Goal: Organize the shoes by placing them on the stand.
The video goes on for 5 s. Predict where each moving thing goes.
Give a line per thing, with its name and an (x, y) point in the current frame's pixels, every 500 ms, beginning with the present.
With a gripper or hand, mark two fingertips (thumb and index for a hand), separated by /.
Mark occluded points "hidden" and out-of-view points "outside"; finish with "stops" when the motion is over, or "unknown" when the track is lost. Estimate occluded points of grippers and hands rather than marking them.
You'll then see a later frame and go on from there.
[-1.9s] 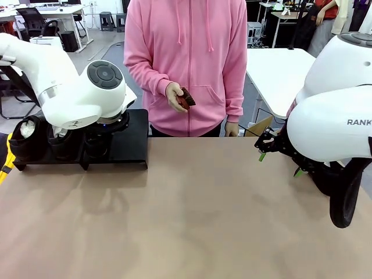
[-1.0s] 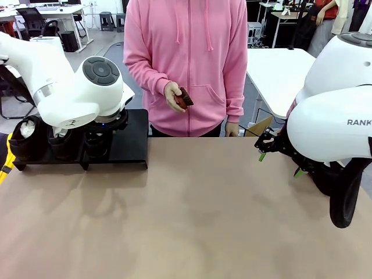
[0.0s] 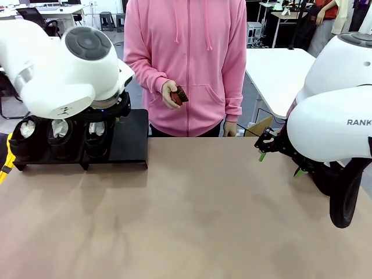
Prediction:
black leather shoe: (319, 167) (319, 167) (319, 167) (319, 167) (319, 167) (319, 167) (318, 167) (317, 167) (316, 166) (317, 167) (292, 152)
hand on the left: (176, 90)/(180, 108) (176, 90)/(180, 108) (170, 90)/(176, 107) (171, 93)/(173, 110) (178, 95)/(169, 112) (180, 94)/(170, 111) (181, 94)/(172, 111) (183, 94)/(175, 112) stops
robot's left gripper: (118, 119)/(99, 120) (129, 141)/(108, 140) (131, 155)/(110, 158) (133, 155)/(113, 156) stops
robot's right gripper: (294, 176)/(263, 160) (294, 176)/(263, 159) (294, 176)/(263, 159) (325, 157)/(293, 146) (330, 153)/(301, 153) (329, 160)/(304, 163) (321, 172)/(296, 174) (315, 176)/(301, 177) (312, 177)/(309, 177) (311, 174)/(310, 174) (285, 150)/(283, 150)

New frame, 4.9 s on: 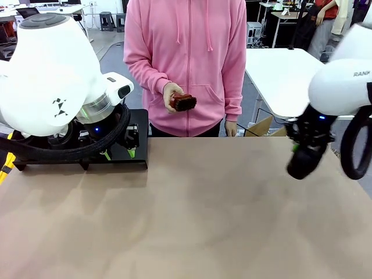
black leather shoe: (306, 149) (238, 163) (219, 185) (218, 192) (217, 199) (216, 206) stops
robot's left gripper: (133, 154)/(112, 156) (133, 154)/(113, 156) (133, 154)/(113, 155) (133, 154)/(113, 155) (133, 154)/(113, 155) (133, 154)/(113, 155) (133, 154)/(113, 155) (133, 154)/(113, 155) (144, 159)/(123, 161) (166, 185)/(145, 191) (206, 202)/(184, 211)
robot's right gripper: (297, 153)/(296, 152) (230, 165)/(229, 165) (210, 192)/(209, 192) (208, 202)/(206, 202) (214, 200)/(198, 197) (223, 197)/(192, 190) (221, 194)/(189, 188) (221, 194)/(189, 188) (240, 176)/(207, 166) (302, 165)/(272, 147) (298, 165)/(267, 148)

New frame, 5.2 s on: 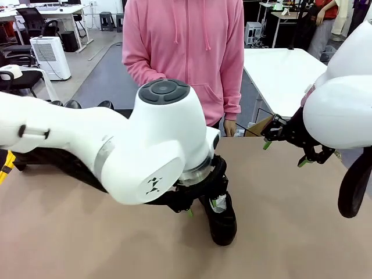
black leather shoe: (216, 206) (216, 206) (216, 206) (216, 205) (217, 204) (206, 191) (178, 159) (150, 127) (128, 123) (125, 127) (125, 128)
hand on the left: (182, 94)/(176, 113) (183, 93)/(177, 112) (183, 91)/(178, 110) stops
robot's left gripper: (214, 203)/(193, 210) (217, 211)/(197, 216) (223, 213)/(204, 216) (215, 216)/(208, 218) (210, 218)/(209, 218) (205, 204)/(204, 204) (157, 165)/(155, 165) (137, 137)/(136, 137) (118, 133)/(116, 133) (115, 132)/(114, 132) (116, 136)/(115, 136)

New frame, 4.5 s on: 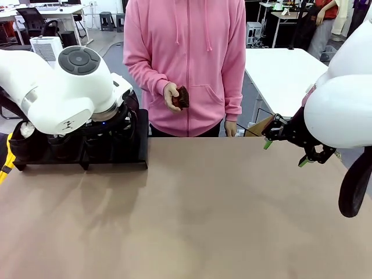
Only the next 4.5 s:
robot's left gripper: (115, 132)/(114, 132) (116, 136)/(115, 136) (116, 137)/(113, 138) (123, 134)/(107, 135) (125, 129)/(108, 131) (120, 116)/(101, 118) (117, 116)/(98, 118) stops

